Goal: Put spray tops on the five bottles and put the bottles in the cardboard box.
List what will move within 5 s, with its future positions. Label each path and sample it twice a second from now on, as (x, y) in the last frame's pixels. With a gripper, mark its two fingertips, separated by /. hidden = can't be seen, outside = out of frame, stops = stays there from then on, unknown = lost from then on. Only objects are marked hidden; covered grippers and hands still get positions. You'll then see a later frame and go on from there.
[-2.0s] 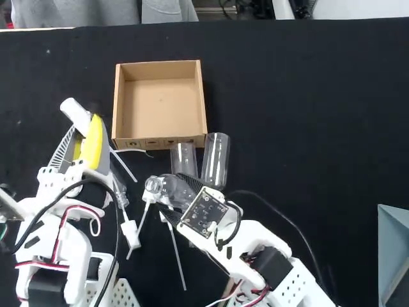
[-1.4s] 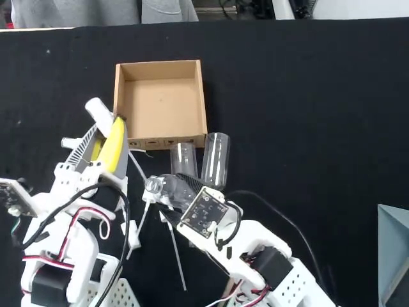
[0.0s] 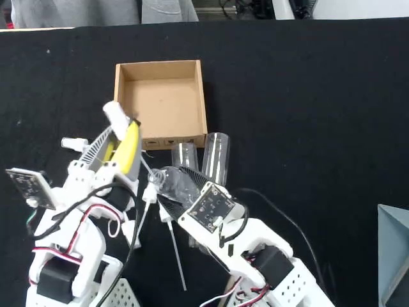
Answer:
white spray top: (123, 129) (133, 134) (143, 139) (153, 144) (155, 146) (158, 154) (162, 158) stops
clear plastic bottle: (177, 185) (178, 184) (178, 183) (179, 182) (179, 181) (179, 181) (181, 179) (181, 177) (179, 175) stops
left gripper: (117, 124)/(135, 120) (127, 129)/(146, 126) (137, 133)/(156, 133) (146, 138)/(166, 139) (148, 140)/(169, 143) (148, 142)/(172, 145) (149, 145)/(177, 149) (136, 141)/(169, 144) (117, 134)/(155, 134) (88, 132)/(127, 124) (94, 130)/(131, 122)
right gripper: (156, 194)/(178, 166) (156, 193)/(177, 165) (156, 192)/(176, 164) (157, 191)/(176, 163) (156, 190)/(175, 161) (155, 188)/(175, 160) (157, 184)/(179, 158) (157, 180)/(180, 156) (155, 177)/(180, 156) stops

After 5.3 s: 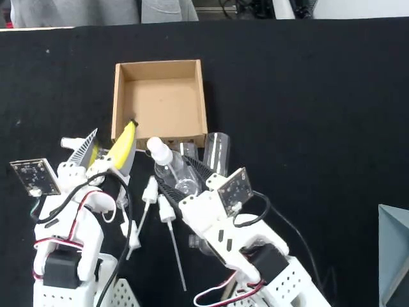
white spray top: (163, 155) (169, 155) (174, 157) (182, 165) (187, 168) (188, 169) (185, 168) (183, 168) (181, 168) (186, 165) (191, 164)
clear plastic bottle: (178, 175) (178, 174) (178, 173) (178, 173) (178, 173) (177, 173) (177, 173) (176, 172) (175, 172) (181, 171) (188, 171)
left gripper: (97, 128)/(134, 120) (126, 134)/(160, 132) (132, 134)/(166, 136) (142, 138)/(177, 144) (148, 140)/(182, 148) (149, 141)/(183, 150) (143, 139)/(179, 148) (117, 143)/(151, 145) (91, 146)/(123, 141) (83, 153)/(114, 145) (81, 158)/(111, 149)
right gripper: (154, 176)/(180, 155) (155, 175)/(183, 153) (157, 175)/(183, 153) (157, 175)/(184, 154) (158, 175)/(185, 155) (157, 176)/(183, 155) (156, 176)/(183, 155) (154, 175)/(183, 155) (153, 174)/(183, 155) (161, 172)/(191, 154) (169, 173)/(199, 155)

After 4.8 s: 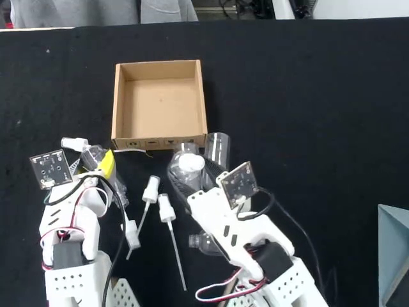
white spray top: (190, 164) (193, 166) (199, 161) (190, 145) (179, 129) (161, 111) (146, 93) (134, 80) (132, 69) (132, 62) (133, 58)
clear plastic bottle: (186, 170) (190, 172) (191, 163) (185, 148) (177, 134) (163, 120) (150, 106) (139, 96) (138, 86) (137, 79) (137, 75)
left gripper: (81, 158)/(111, 149) (81, 158)/(111, 149) (81, 158)/(111, 149) (81, 159)/(111, 150) (81, 159)/(111, 150) (81, 159)/(111, 150) (78, 160)/(108, 150) (74, 161)/(104, 150) stops
right gripper: (167, 171)/(197, 154) (173, 175)/(201, 155) (173, 166)/(206, 146) (165, 153)/(198, 131) (157, 140)/(189, 117) (145, 125)/(174, 104) (133, 111)/(162, 93) (124, 100)/(152, 84) (123, 89)/(150, 74) (123, 83)/(150, 69) (123, 79)/(150, 65)

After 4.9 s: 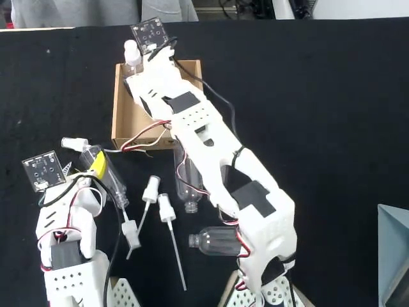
white spray top: (133, 56) (133, 63) (132, 65) (131, 61) (129, 57) (129, 54) (130, 52) (133, 51) stops
clear plastic bottle: (137, 74) (137, 81) (137, 82) (135, 79) (134, 76) (133, 73) (135, 72) (137, 72) stops
right gripper: (123, 78)/(150, 64) (123, 84)/(150, 70) (121, 82)/(150, 71) (119, 77)/(149, 68) (117, 73)/(148, 65) (117, 70)/(148, 63) (119, 71)/(148, 62) (123, 76)/(150, 67) (129, 84)/(154, 74) (129, 88)/(156, 76) (130, 92)/(158, 79)

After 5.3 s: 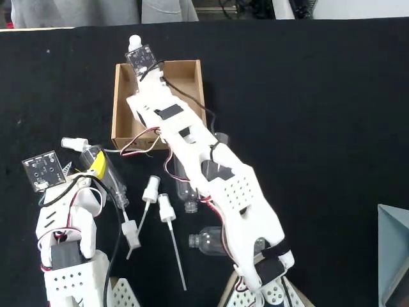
right gripper: (130, 95)/(159, 80) (132, 95)/(162, 80) (139, 89)/(169, 74) (160, 84)/(190, 70) (185, 88)/(216, 77) (203, 104)/(234, 95) (204, 132)/(235, 124) (203, 148)/(233, 142) (203, 153)/(233, 148) (204, 157)/(233, 153) (205, 158)/(233, 157)

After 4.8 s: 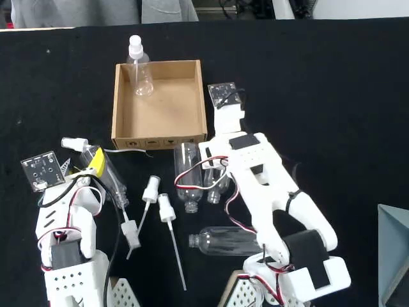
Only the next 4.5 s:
clear plastic bottle: (219, 168) (219, 168) (223, 169) (228, 171) (234, 172) (244, 169) (249, 169) (255, 167) (252, 164) (249, 177)
right gripper: (204, 159)/(233, 157) (206, 157)/(233, 157) (211, 155)/(238, 157) (216, 157)/(243, 160) (222, 160)/(249, 161) (232, 157)/(258, 158) (239, 155)/(264, 161) (250, 152)/(271, 167) (255, 148)/(267, 171) (252, 161)/(265, 184)

